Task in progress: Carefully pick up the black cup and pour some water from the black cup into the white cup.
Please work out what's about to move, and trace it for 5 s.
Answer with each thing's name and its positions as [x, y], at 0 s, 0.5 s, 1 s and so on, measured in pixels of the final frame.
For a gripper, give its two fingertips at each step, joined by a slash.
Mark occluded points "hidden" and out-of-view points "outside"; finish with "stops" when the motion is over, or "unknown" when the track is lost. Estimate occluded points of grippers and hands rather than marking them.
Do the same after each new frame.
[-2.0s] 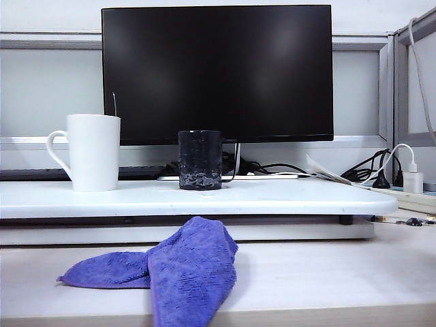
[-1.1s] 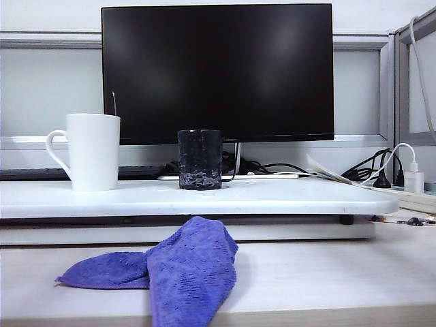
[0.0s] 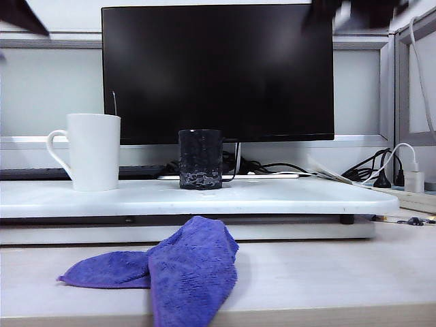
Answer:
black cup: [203, 160] [203, 160] [203, 160] [203, 160] [203, 160] [203, 160] [204, 159] [208, 154] [210, 130] [191, 72] [167, 66]
robot's left gripper: [7, 59]/[49, 37] [46, 123]/[87, 108] [63, 113]/[102, 94] [62, 120]/[102, 101] [62, 120]/[102, 101] [61, 123]/[101, 104] [61, 123]/[101, 104] [61, 127]/[101, 107] [60, 122]/[100, 103] [52, 73]/[92, 53] [44, 45]/[84, 26]
robot's right gripper: [301, 28]/[330, 33] [254, 110]/[281, 115] [233, 129]/[260, 133] [226, 151]/[252, 155] [229, 145]/[245, 148] [226, 155]/[242, 157] [235, 148]/[237, 148] [236, 148]/[238, 148] [236, 114]/[238, 114] [217, 61]/[218, 62] [194, 57]/[195, 58]

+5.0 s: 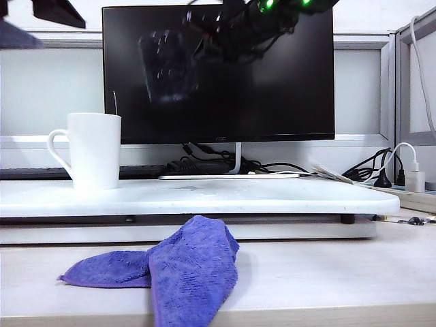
black cup: [168, 66] [155, 81] [144, 94] [144, 102] [148, 103] [138, 102] [142, 103] [149, 103] [150, 102] [147, 99] [144, 95]
metal spoon: [109, 140] [109, 140] [109, 140] [108, 139] [107, 138] [103, 138] [90, 140] [85, 143] stops
robot's left gripper: [44, 46]/[84, 27] [25, 62]/[68, 52] [25, 63]/[68, 53] [24, 69]/[67, 60] [23, 70]/[66, 62] [22, 74]/[66, 65] stops
robot's right gripper: [194, 56]/[195, 57] [183, 81]/[184, 81] [165, 74]/[166, 74] [162, 78]/[163, 78] [164, 74]/[165, 74] [153, 72]/[154, 72] [154, 70]/[155, 70] [157, 71]/[158, 70] [157, 69]/[157, 68] [150, 64]/[151, 63] [145, 61]/[146, 60]

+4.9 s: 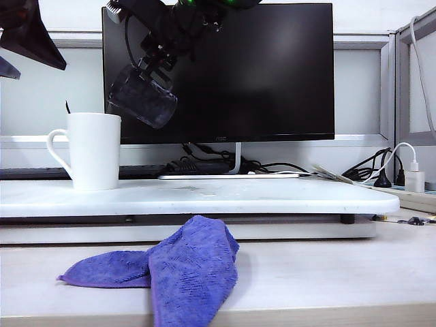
black cup: [144, 95] [144, 91] [145, 89] [146, 88] [138, 77] [166, 12] hidden hidden hidden hidden [245, 79]
robot's left gripper: [21, 75]/[65, 66] [20, 73]/[64, 64] [19, 70]/[63, 61] [19, 70]/[63, 61] [19, 71]/[63, 62] [16, 45]/[60, 35] outside stops
robot's right gripper: [146, 61]/[146, 60] [145, 58]/[146, 57] [145, 54]/[146, 53] [146, 54]/[147, 53] [146, 54]/[147, 53] outside outside outside outside outside [281, 52]/[282, 53]

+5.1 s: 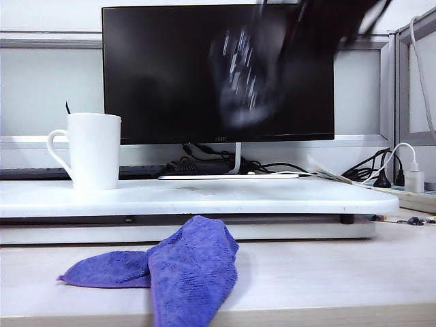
black cup: [245, 79] [231, 146] [234, 150] [227, 154] [222, 158] [221, 159] [219, 160] stops
robot's left gripper: outside [9, 1]/outside [8, 6]/outside [8, 6]/outside [8, 7]/outside [8, 6]/outside [7, 3]/outside outside outside outside outside
robot's right gripper: [277, 67]/[278, 68] [266, 133]/[268, 134] [261, 146]/[263, 146] [256, 153]/[257, 154] [248, 152]/[249, 153] [246, 149]/[253, 151] [238, 140]/[263, 144] [256, 60]/[283, 66] outside outside outside

